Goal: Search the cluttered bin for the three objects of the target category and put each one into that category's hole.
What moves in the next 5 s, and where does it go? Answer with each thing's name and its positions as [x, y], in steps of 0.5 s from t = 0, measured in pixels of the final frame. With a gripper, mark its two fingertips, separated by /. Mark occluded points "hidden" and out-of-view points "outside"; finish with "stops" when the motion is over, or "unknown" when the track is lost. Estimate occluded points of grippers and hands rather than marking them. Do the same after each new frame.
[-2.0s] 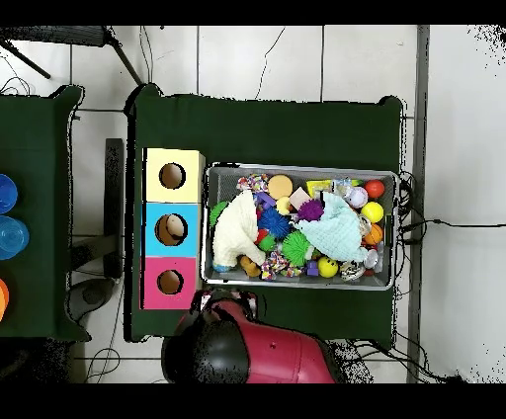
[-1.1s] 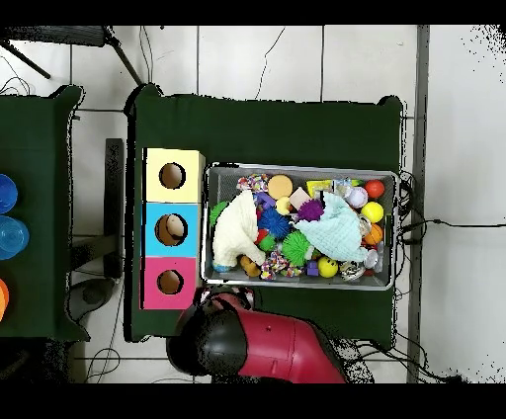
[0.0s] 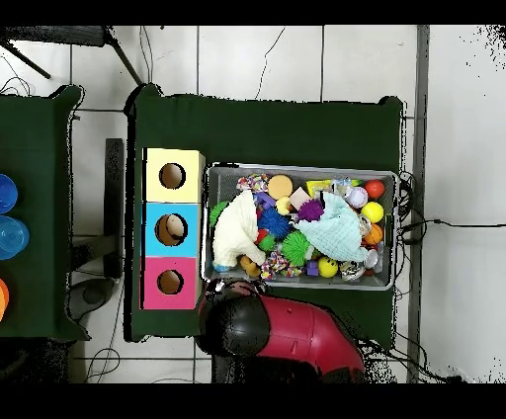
gripper: [231, 283]/[249, 283] [241, 274]/[260, 274] [245, 267]/[263, 266] [237, 265]/[255, 264] [222, 268]/[239, 265] [220, 268]/[237, 266] [232, 262]/[249, 261] [243, 252]/[260, 251] [243, 230]/[261, 229] [245, 196]/[263, 195] [239, 174]/[257, 173]

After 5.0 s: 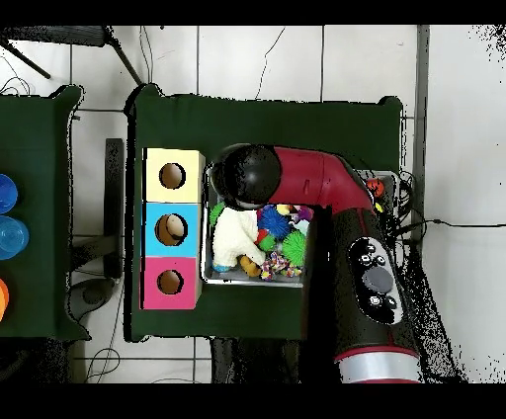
gripper: [238, 176]/[256, 174] [261, 161]/[279, 161] [295, 150]/[313, 151] [296, 144]/[314, 145] [293, 141]/[312, 141] [309, 143]/[327, 144] [315, 144]/[334, 145] [312, 141]/[330, 141] [313, 142]/[331, 143] [314, 145]/[332, 146] [312, 151]/[330, 152]

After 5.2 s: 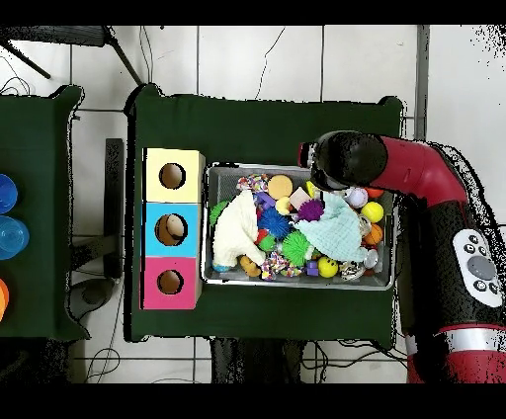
gripper: [311, 154]/[328, 154] [311, 154]/[328, 154] [309, 156]/[325, 157] [312, 158]/[329, 158] [317, 158]/[333, 158] [321, 154]/[338, 154] [322, 154]/[338, 154] [319, 159]/[335, 159] [318, 161]/[334, 161] [320, 168]/[336, 168] [314, 179]/[329, 178]

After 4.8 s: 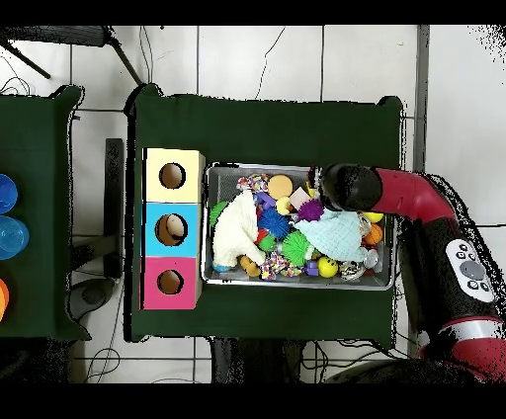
gripper: [317, 173]/[333, 173] [311, 181]/[326, 180] [312, 179]/[328, 178] [313, 182]/[329, 180] [312, 188]/[328, 186] [311, 192]/[327, 190] [316, 202]/[331, 201] [320, 207]/[335, 207] [319, 205]/[334, 205] [311, 193]/[326, 192] [315, 187]/[330, 186]

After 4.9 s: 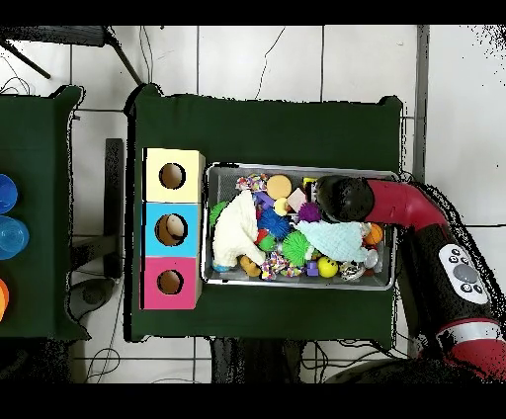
gripper: [314, 188]/[329, 186] [315, 187]/[330, 186] [316, 187]/[331, 186] [316, 187]/[331, 186] [316, 188]/[331, 187] [316, 188]/[331, 187] [316, 187]/[331, 185] [317, 184]/[333, 183] [318, 184]/[332, 183] [325, 184]/[325, 184] [325, 183]/[325, 183]

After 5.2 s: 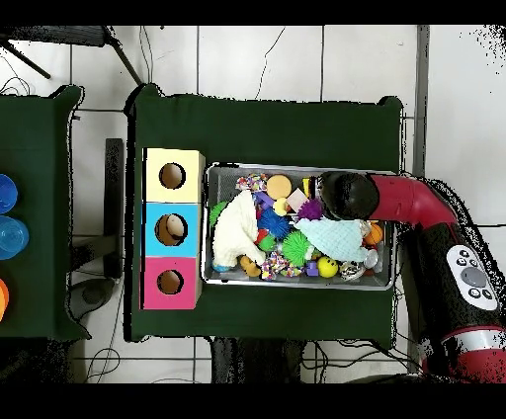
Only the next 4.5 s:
gripper: [327, 182]/[327, 182] [333, 181]/[333, 181] [329, 178]/[329, 178] [333, 185]/[333, 185] [332, 190]/[332, 190] [325, 190]/[327, 190] [317, 192]/[332, 190] [317, 193]/[332, 191] [310, 199]/[325, 197] [304, 199]/[319, 197]

